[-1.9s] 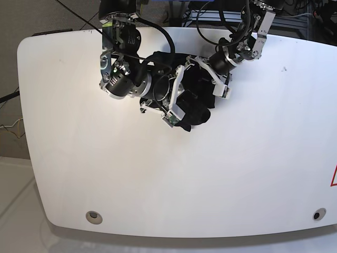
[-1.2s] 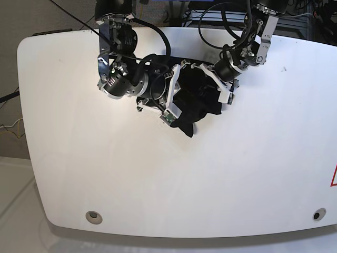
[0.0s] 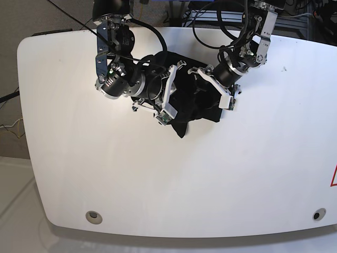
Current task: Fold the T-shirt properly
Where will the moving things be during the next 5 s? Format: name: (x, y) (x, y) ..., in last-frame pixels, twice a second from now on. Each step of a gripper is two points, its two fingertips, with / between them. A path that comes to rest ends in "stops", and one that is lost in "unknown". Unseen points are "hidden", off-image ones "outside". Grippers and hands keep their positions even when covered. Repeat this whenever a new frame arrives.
black T-shirt with orange print: (182, 90) (182, 90) (189, 89) (193, 90) (197, 91) (201, 90) (201, 89) (197, 89) (195, 89) (194, 88) (191, 87)
robot's left gripper: (200, 109)/(184, 103) (200, 114)/(184, 107) (239, 120)/(222, 117) (265, 118)/(249, 117) (264, 104)/(249, 104) (264, 97)/(250, 98) (250, 94)/(242, 94) (235, 93)/(234, 93) (232, 93)/(232, 93) (231, 93)/(230, 93) (228, 92)/(227, 92)
robot's right gripper: (185, 94)/(183, 95) (183, 93)/(182, 94) (187, 93)/(185, 94) (188, 97)/(187, 98) (190, 99)/(189, 101) (199, 95)/(197, 97) (198, 95)/(196, 97) (197, 95)/(196, 96) (198, 95)/(196, 96) (198, 95)/(196, 96) (217, 84)/(202, 101)

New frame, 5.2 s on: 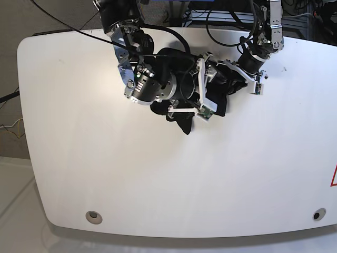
black T-shirt with orange print: (190, 86) (190, 85) (187, 86) (169, 84) (161, 84) stops
robot's right gripper: (223, 81)/(209, 100) (228, 78)/(216, 98) (234, 90)/(222, 111) (235, 115)/(221, 136) (149, 147)/(129, 156) (71, 106)/(51, 109) (73, 73)/(54, 75) (88, 68)/(69, 72) (79, 78)/(59, 82) (70, 80)/(51, 80) (87, 80)/(69, 79)

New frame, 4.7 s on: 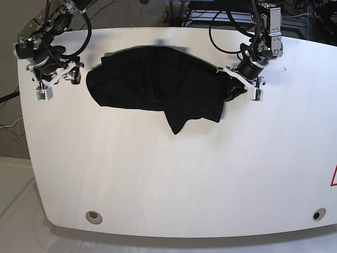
black T-shirt with orange print: (161, 84) (161, 84) (163, 84) (164, 84) (160, 88) (154, 92) (149, 94) (147, 96) (151, 96) (154, 96) (155, 96)
robot's left gripper: (228, 97)/(227, 97) (228, 97)/(227, 97) (228, 97)/(227, 97) (228, 97)/(227, 97) (228, 97)/(227, 97) (217, 99)/(217, 99) (202, 102)/(201, 102) (191, 101)/(190, 101) (189, 101)/(188, 101) stops
robot's right gripper: (78, 82)/(59, 82) (91, 77)/(73, 76) (111, 73)/(95, 73) (112, 74)/(107, 75) (102, 76)/(101, 76) (98, 90)/(97, 91) (112, 100)/(111, 100) (126, 110)/(125, 111) (152, 110)/(150, 111) (169, 100)/(168, 101) (172, 94)/(171, 95)

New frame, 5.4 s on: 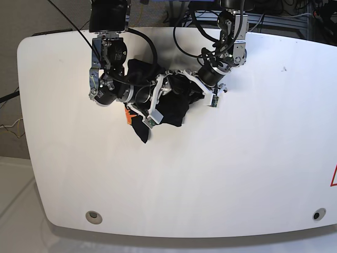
black T-shirt with orange print: (156, 98) (156, 98) (155, 98) (154, 98) (152, 98) (152, 98) (153, 98) (155, 97) (157, 95) (158, 92) (158, 90)
robot's right gripper: (178, 91)/(165, 99) (178, 94)/(165, 103) (184, 109)/(170, 117) (178, 127)/(164, 133) (124, 135)/(116, 137) (127, 116)/(127, 116) (129, 109)/(129, 109) (127, 102)/(126, 102) (150, 89)/(149, 89) (173, 77)/(172, 78) (179, 74)/(179, 75)

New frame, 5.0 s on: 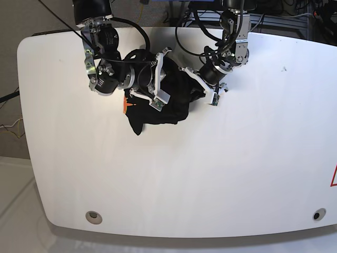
black T-shirt with orange print: (158, 90) (164, 88) (164, 87) (165, 86) (169, 87) (175, 88) stops
robot's left gripper: (189, 100)/(188, 100) (208, 113)/(208, 113) (215, 113)/(215, 113) (250, 126)/(227, 123) (262, 134)/(237, 131) (250, 122)/(225, 118) (252, 130)/(226, 125) (236, 129)/(209, 120) (205, 110)/(204, 110) (187, 94)/(187, 94) (168, 78)/(168, 78)
robot's right gripper: (179, 74)/(179, 75) (185, 71)/(184, 72) (178, 74)/(177, 74) (178, 70)/(178, 71) (183, 72)/(182, 72) (187, 84)/(187, 84) (190, 91)/(189, 92) (155, 119)/(155, 119) (150, 121)/(149, 121) (149, 122)/(149, 122) (153, 123)/(153, 123)

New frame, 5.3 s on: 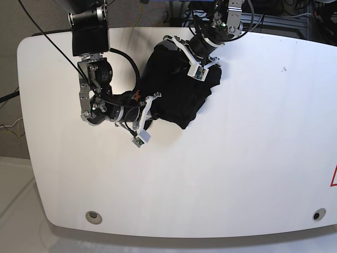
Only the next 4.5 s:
black T-shirt with orange print: (176, 86) (176, 89) (173, 93) (171, 94) (170, 94) (163, 96) (156, 98) stops
robot's left gripper: (174, 75)/(173, 75) (178, 81)/(178, 81) (198, 97)/(198, 97) (199, 101)/(199, 101) (204, 108)/(204, 108) (207, 117)/(207, 117) (208, 118)/(208, 118) (210, 118)/(209, 118) (214, 114)/(214, 114) (215, 112)/(215, 111)
robot's right gripper: (161, 114)/(161, 114) (156, 111)/(155, 111) (145, 103)/(145, 103) (144, 103)/(144, 103) (143, 99)/(142, 99) (130, 97)/(130, 97) (126, 102)/(125, 102) (126, 121)/(126, 121) (117, 116)/(117, 116) (119, 97)/(118, 97)

